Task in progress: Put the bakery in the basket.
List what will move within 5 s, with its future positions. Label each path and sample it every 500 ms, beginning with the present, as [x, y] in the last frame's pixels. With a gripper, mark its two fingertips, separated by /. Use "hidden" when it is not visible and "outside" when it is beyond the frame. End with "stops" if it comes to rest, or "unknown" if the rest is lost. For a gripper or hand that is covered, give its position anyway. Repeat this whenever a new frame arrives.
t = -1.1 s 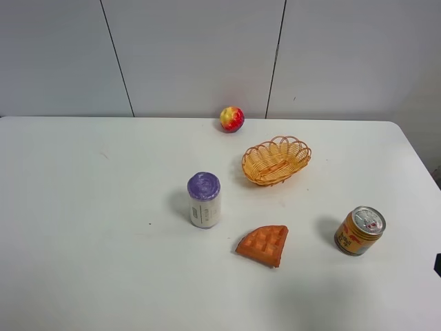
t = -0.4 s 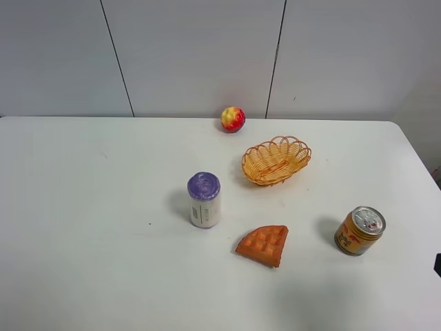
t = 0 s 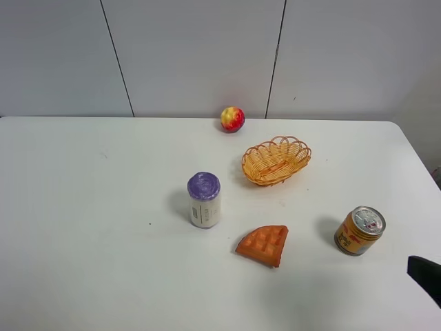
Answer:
black robot gripper: [408, 272]/[410, 258] [327, 248]/[322, 237] [284, 243]/[278, 237] [282, 262]/[276, 247] [266, 255]/[267, 234] [252, 251]/[261, 222] [253, 258]/[262, 224] [255, 261]/[264, 226] [256, 264]/[265, 228] [258, 264]/[267, 229] [260, 263]/[268, 230]

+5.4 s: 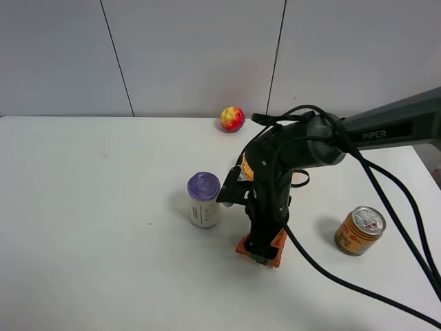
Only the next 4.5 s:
brown waffle wedge: [264, 245] [275, 221] [285, 196] [286, 172] [276, 159] [272, 161] stops
black robot gripper: [261, 261]/[269, 231] [269, 235]/[280, 207] [277, 209]/[290, 184] [277, 183]/[290, 161] [268, 166]/[280, 146] [262, 161]/[277, 142] [270, 108]/[275, 94] outside outside outside

